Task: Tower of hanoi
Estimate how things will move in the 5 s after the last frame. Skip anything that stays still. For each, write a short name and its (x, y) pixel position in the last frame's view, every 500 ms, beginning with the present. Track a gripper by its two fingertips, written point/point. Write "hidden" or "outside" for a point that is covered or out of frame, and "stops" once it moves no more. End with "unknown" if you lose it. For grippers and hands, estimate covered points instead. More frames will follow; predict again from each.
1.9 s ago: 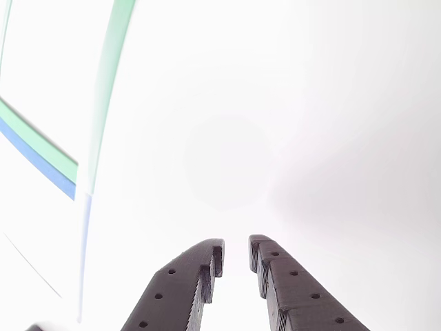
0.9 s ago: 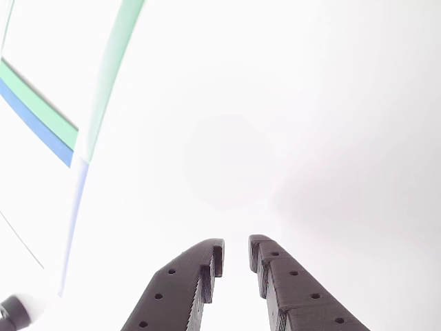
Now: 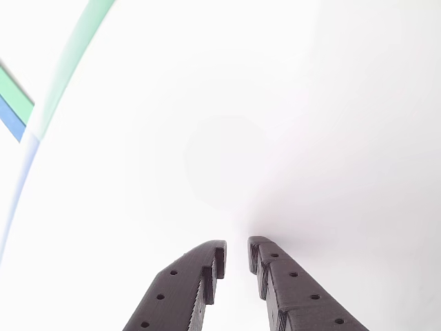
small blue cube: hidden hidden hidden hidden (366, 279) (315, 243) (252, 199) (188, 155) (179, 202) (155, 230) (185, 237)
green block: hidden hidden hidden hidden (361, 289) (313, 255) (252, 212) (192, 169) (184, 219) (163, 253) (190, 264)
black robot gripper: (221, 242)/(254, 238) (220, 241)/(255, 237) (220, 241)/(255, 237) (220, 241)/(255, 237) (220, 241)/(254, 237) (197, 240)/(254, 237) (169, 238)/(254, 237) (141, 237)/(254, 237) (107, 240)/(254, 237) (97, 241)/(254, 237) (74, 243)/(254, 237)

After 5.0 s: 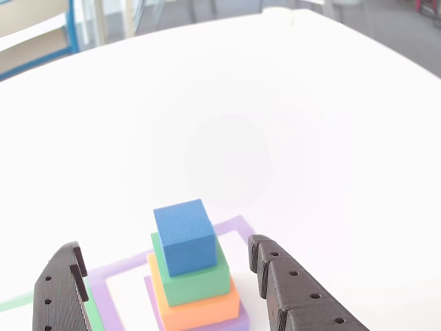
small blue cube: (185, 237) (181, 239) (177, 249) (172, 259) (181, 268) (194, 269) (202, 259) (211, 249) (216, 243) stops
green block: (190, 264) (186, 270) (183, 280) (180, 289) (187, 297) (200, 298) (210, 293) (220, 287) (233, 269) (250, 234) (290, 189)
black robot gripper: (74, 243)/(254, 237) (74, 243)/(254, 237) (74, 243)/(254, 237) (74, 243)/(254, 237) (89, 241)/(254, 237) (113, 239)/(255, 237) (136, 238)/(256, 237) (159, 238)/(257, 237) (173, 237)/(258, 237) stops

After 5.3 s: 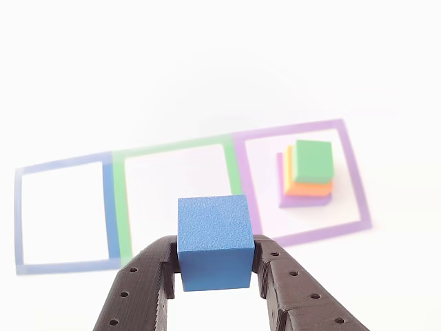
small blue cube: (216, 243) (216, 243) (216, 243) (216, 243) (216, 243) (215, 247) (215, 281) (187, 235) (155, 172) (128, 139) (82, 178)
green block: (314, 161) (385, 152) (432, 124) (437, 121) hidden hidden hidden hidden (318, 105) (252, 65) (211, 78)
black robot gripper: (173, 237)/(258, 237) (173, 237)/(258, 237) (173, 237)/(258, 237) (173, 237)/(258, 237) (173, 237)/(258, 237) (168, 237)/(256, 237) (127, 238)/(255, 237) (166, 239)/(254, 237) (215, 240)/(254, 237) (210, 240)/(254, 237) (170, 239)/(254, 237)

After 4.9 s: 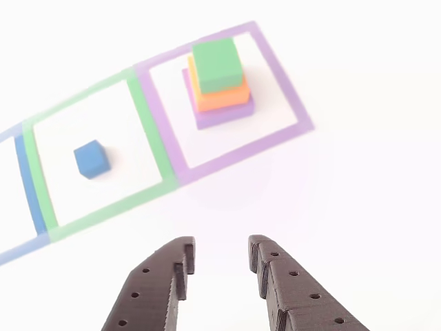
small blue cube: (92, 159) (41, 255) hidden hidden hidden hidden hidden hidden hidden hidden (216, 183)
green block: (217, 66) (187, 130) (181, 175) (175, 221) (155, 214) (160, 246) (180, 252) (203, 252) stops
black robot gripper: (189, 238)/(254, 237) (90, 241)/(254, 237) (62, 247)/(254, 237) (33, 252)/(254, 237) (28, 253)/(254, 237) (28, 253)/(254, 237) (80, 246)/(255, 237) (145, 237)/(256, 237) stops

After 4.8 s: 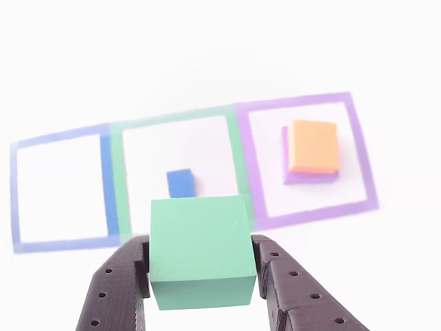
small blue cube: (181, 184) (265, 185) (336, 215) (416, 306) (439, 323) hidden hidden hidden (352, 289) (265, 191) (200, 147)
green block: (203, 252) (203, 252) (203, 252) (203, 252) (203, 252) (203, 252) (187, 257) (172, 261) (153, 250) (116, 179) (72, 156)
black robot gripper: (145, 237)/(256, 237) (145, 237)/(256, 237) (145, 237)/(256, 237) (145, 237)/(256, 237) (145, 237)/(256, 237) (145, 237)/(256, 237) (143, 237)/(256, 237) (141, 237)/(255, 237) (148, 238)/(254, 237) (190, 239)/(254, 237) (180, 240)/(254, 237)

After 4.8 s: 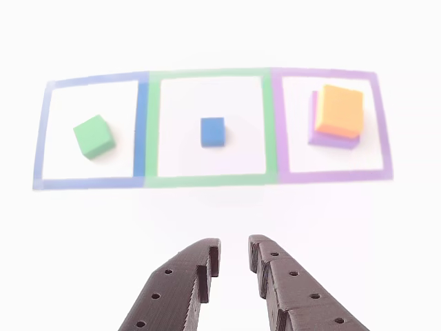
small blue cube: (213, 132) (180, 170) (166, 217) (162, 250) (165, 262) (178, 265) (184, 261) (182, 254) (215, 254) stops
green block: (94, 137) (38, 185) (7, 233) hidden hidden hidden hidden hidden hidden (12, 285) (103, 233)
black robot gripper: (215, 240)/(254, 237) (126, 241)/(254, 237) (76, 243)/(254, 237) (58, 246)/(254, 237) (53, 247)/(254, 237) (56, 246)/(254, 237) (86, 243)/(254, 237) (132, 237)/(254, 237) (173, 237)/(256, 237) stops

